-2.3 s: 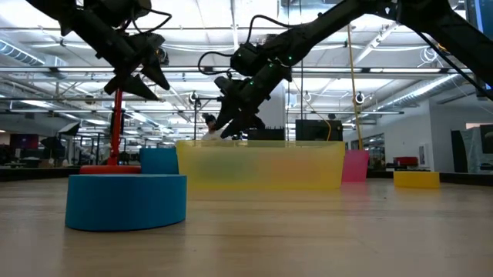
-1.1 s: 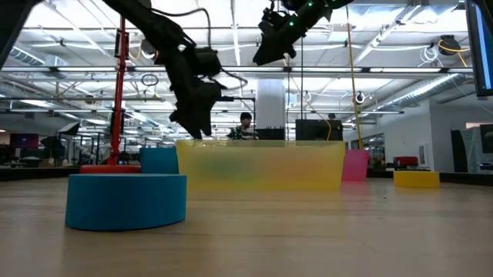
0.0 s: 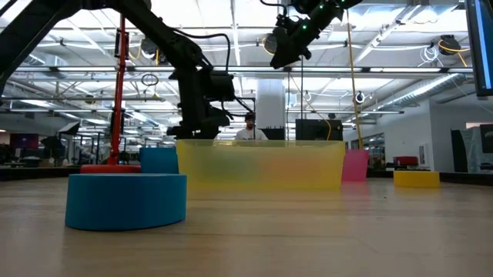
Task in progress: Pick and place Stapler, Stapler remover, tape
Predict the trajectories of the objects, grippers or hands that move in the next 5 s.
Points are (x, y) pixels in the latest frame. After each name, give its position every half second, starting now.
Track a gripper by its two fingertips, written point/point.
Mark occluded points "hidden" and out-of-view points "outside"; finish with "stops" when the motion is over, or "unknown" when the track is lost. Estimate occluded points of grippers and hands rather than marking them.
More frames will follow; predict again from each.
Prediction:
red tape roll: hidden hidden hidden (244, 89) (270, 102) (289, 74) (293, 66) (297, 58) (297, 58) (301, 55) (310, 86)
robot's left gripper: (194, 165)/(206, 164) (190, 178)/(201, 177) (199, 166)/(201, 166) (242, 98)/(244, 97) (269, 107)/(271, 106) (290, 83)/(291, 81) (295, 71)/(296, 69) (301, 65)/(302, 62) (302, 64)/(303, 62) (305, 61)/(306, 58) (277, 82)/(282, 69)
robot's right gripper: (271, 65)/(275, 66) (277, 56)/(280, 58) (277, 56)/(280, 58) (284, 58)/(287, 59) (305, 54)/(309, 57) (310, 66)/(314, 73) (303, 47)/(306, 65) (301, 43)/(303, 64) (298, 43)/(298, 58) (297, 40)/(296, 42) (304, 77)/(305, 79)

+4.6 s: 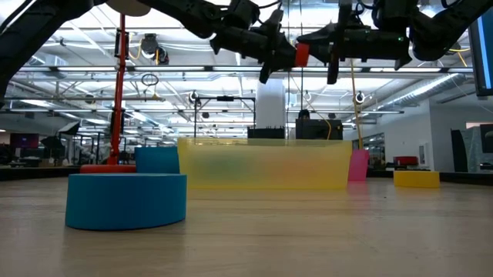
red tape roll: (302, 55) (312, 96) hidden hidden hidden hidden hidden hidden hidden hidden hidden
robot's left gripper: (303, 64)/(305, 59) (268, 89)/(275, 75) (245, 110)/(254, 98) (240, 113)/(251, 104) (250, 74)/(263, 63) (227, 60)/(238, 40) (189, 36)/(196, 5) (170, 65)/(177, 41) (138, 79)/(139, 57) (122, 95)/(121, 74) (119, 102)/(120, 82)
robot's right gripper: (296, 40)/(296, 43) (306, 90)/(307, 92) (306, 137)/(307, 138) (315, 156)/(317, 157) (322, 163)/(324, 163) (320, 159)/(327, 158) (341, 115)/(348, 119) (401, 138)/(407, 141) (405, 144)/(410, 147) (417, 163)/(423, 163) (427, 183)/(431, 180)

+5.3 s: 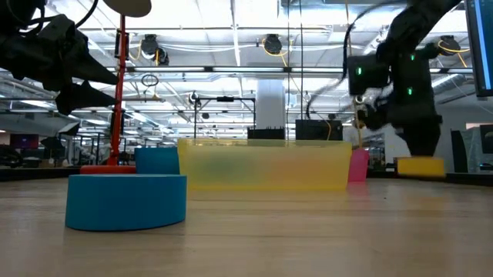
yellow tape roll: (421, 167) (324, 100) (317, 144) hidden hidden hidden hidden hidden hidden hidden hidden
robot's right gripper: (426, 170)/(426, 170) (327, 105)/(328, 105) (320, 143)/(321, 143) (330, 155)/(331, 155) (332, 158)/(334, 155) (336, 119)/(337, 120) (448, 71)/(444, 76) outside outside outside outside

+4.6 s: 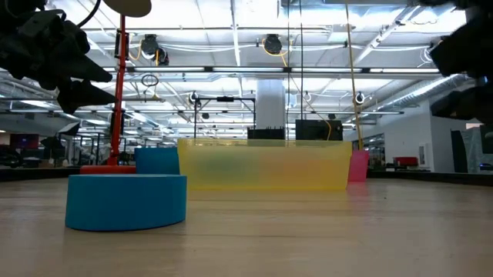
orange tape roll: hidden hidden hidden (457, 128) (353, 101) (300, 124) hidden hidden hidden hidden hidden
robot's left gripper: (117, 99)/(112, 79) (117, 99)/(112, 79) (117, 99)/(112, 79) (117, 99)/(112, 78) (117, 99)/(113, 78) (118, 98)/(113, 77) (118, 98)/(114, 77) (119, 99)/(115, 78) (121, 97)/(119, 77) (121, 97)/(119, 77) (130, 65)/(127, 39)
robot's right gripper: outside outside outside (464, 152)/(458, 153) (334, 100)/(333, 101) (291, 118)/(292, 118) (290, 149)/(291, 149) (305, 158)/(305, 158) (307, 166)/(308, 165) (307, 160)/(309, 159) (305, 98)/(307, 100)

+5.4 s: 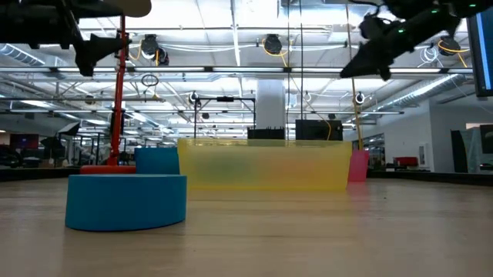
blue tape roll: (126, 202) (126, 202) (126, 202) (126, 202) (126, 202) (126, 202) (116, 194) (158, 113) (257, 8) (278, 8) (281, 11)
robot's left gripper: (132, 40)/(126, 12) (131, 2)/outside (165, 6)/outside (98, 52)/outside (78, 130)/(129, 85) (56, 200)/(118, 162) (32, 237)/(75, 222) (105, 175)/(112, 171) (262, 10)/(264, 5) (278, 29)/(279, 25) (283, 32)/(283, 28)
robot's right gripper: (339, 74)/(339, 74) (359, 71)/(359, 71) (363, 72)/(363, 73) (363, 73)/(363, 73) (363, 73)/(363, 73) (363, 74)/(363, 74) (363, 74)/(363, 74) (363, 74)/(363, 74) (357, 49)/(356, 49) (335, 33)/(335, 34) (308, 22)/(304, 28)

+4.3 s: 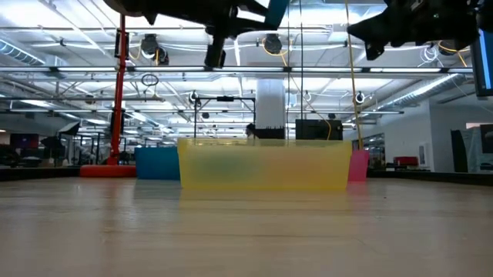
blue tape roll: (277, 6) (280, 10) (282, 13) (283, 19) (282, 26) (281, 32) (285, 65) (283, 112) (280, 139) hidden hidden
robot's left gripper: (275, 22)/(277, 17) (283, 33)/(284, 29) (282, 33)/(283, 29) (283, 31)/(284, 27) (282, 32)/(283, 28) (276, 52)/(277, 46) (265, 71)/(270, 49) (258, 90)/(267, 74) (206, 83)/(219, 73) (161, 89)/(170, 77) (142, 89)/(148, 74)
robot's right gripper: (347, 27)/(347, 28) (314, 28)/(312, 31) (295, 21)/(291, 28) (286, 13)/(282, 20) (266, 11)/(262, 16) (271, 30)/(270, 32) (279, 62)/(279, 62) (276, 120)/(276, 119) (280, 153)/(280, 152) (284, 161)/(284, 160) (288, 165)/(289, 163)

